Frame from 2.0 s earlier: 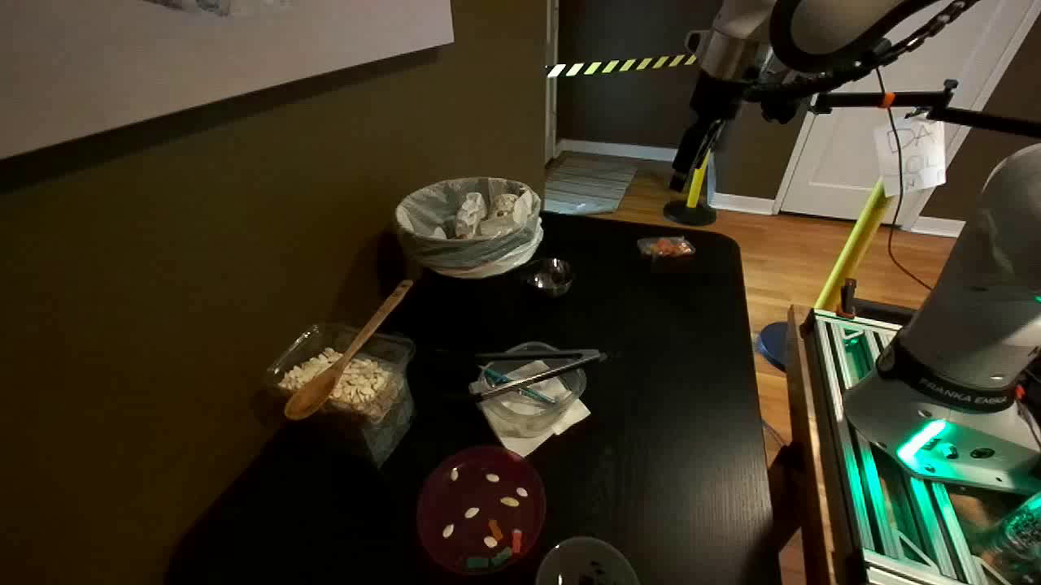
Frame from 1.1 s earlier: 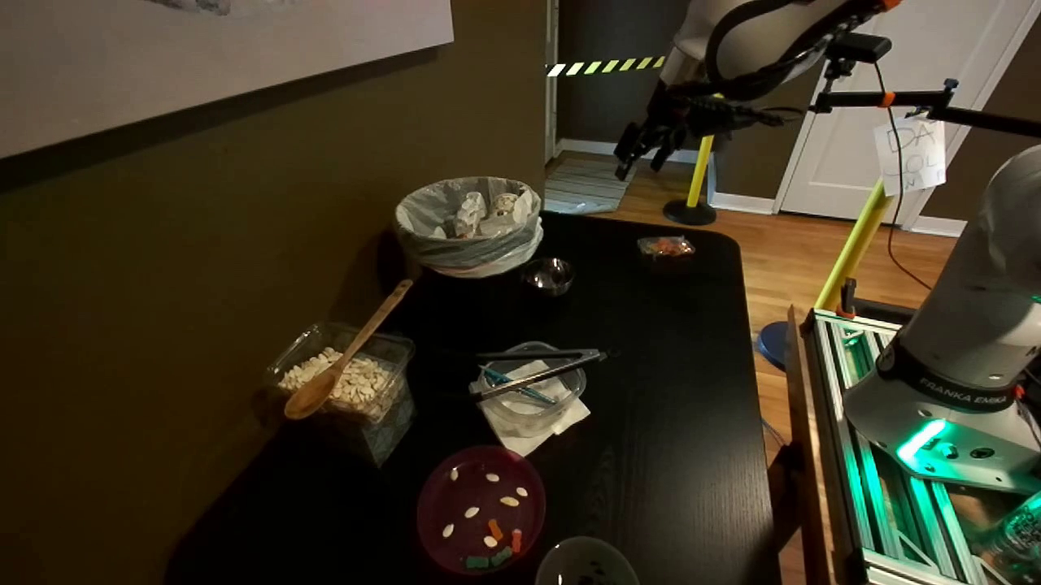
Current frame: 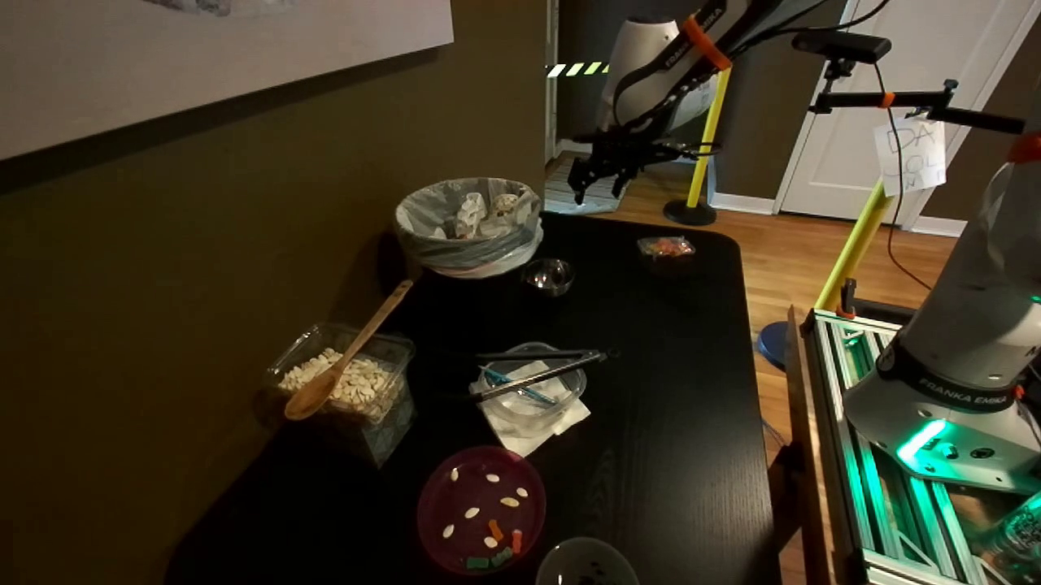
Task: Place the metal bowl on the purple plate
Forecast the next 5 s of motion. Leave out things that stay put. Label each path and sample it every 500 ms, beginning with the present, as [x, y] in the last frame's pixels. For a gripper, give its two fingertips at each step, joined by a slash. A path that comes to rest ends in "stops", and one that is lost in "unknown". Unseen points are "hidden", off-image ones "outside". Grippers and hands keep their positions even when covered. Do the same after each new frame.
gripper: [614, 195]/[580, 203] [619, 223]/[590, 233] [616, 231]/[588, 239] [609, 242]/[579, 238] [596, 254]/[566, 251] [587, 261]/[560, 258] [581, 265]/[560, 263] stops

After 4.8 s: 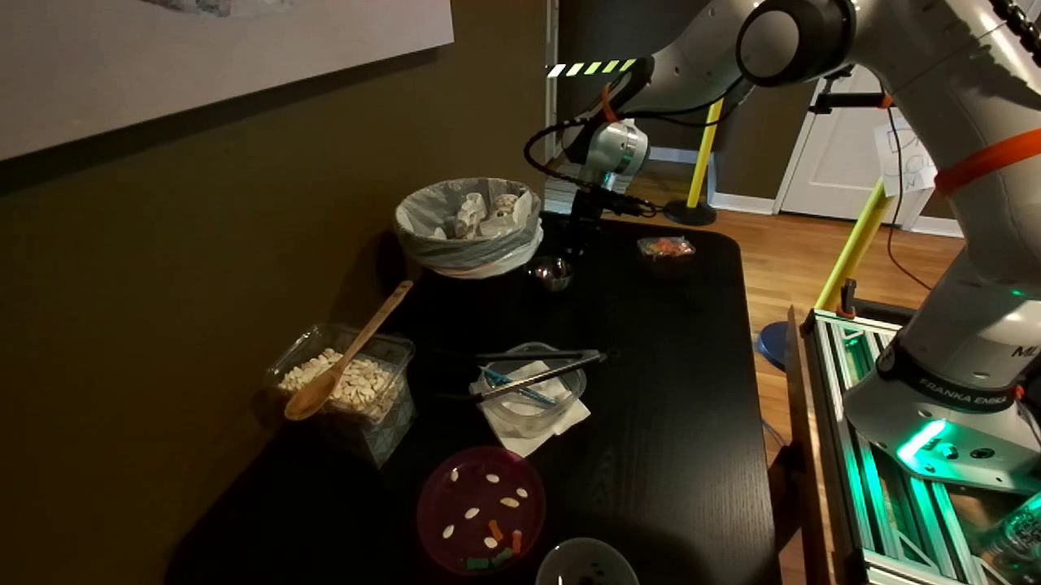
metal bowl: [550, 273] [548, 274] [548, 275] [554, 276] [590, 266] [629, 256] [655, 297] [656, 337] [650, 346] [624, 381] [579, 416]
gripper: [574, 263]/[570, 262] [582, 262]/[563, 260] [582, 271]/[563, 271] [575, 276]/[572, 276] [596, 265]/[595, 266] [642, 250]/[641, 250] [669, 282]/[668, 283] [667, 321]/[666, 321] [662, 326]/[662, 327] [634, 346]/[634, 348] [592, 393]/[592, 394]

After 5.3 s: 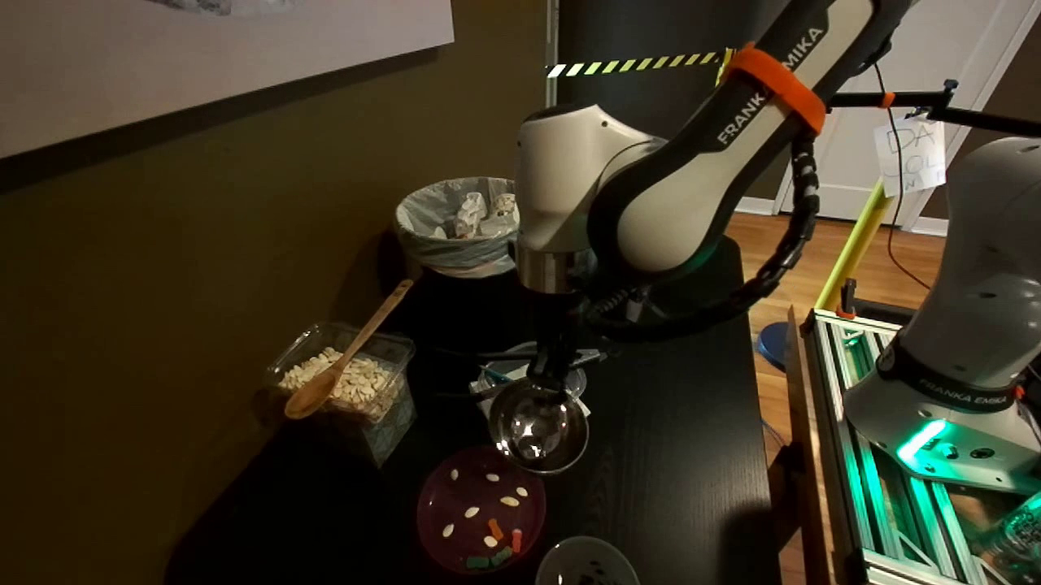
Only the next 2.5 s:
metal bowl: [538, 427] [500, 460] [489, 476] [486, 481] stops
gripper: [556, 398]/[556, 399] [524, 424]/[523, 426] [505, 452]/[504, 453] [498, 453]/[497, 455] [503, 454]/[499, 462] [529, 428]/[516, 464]

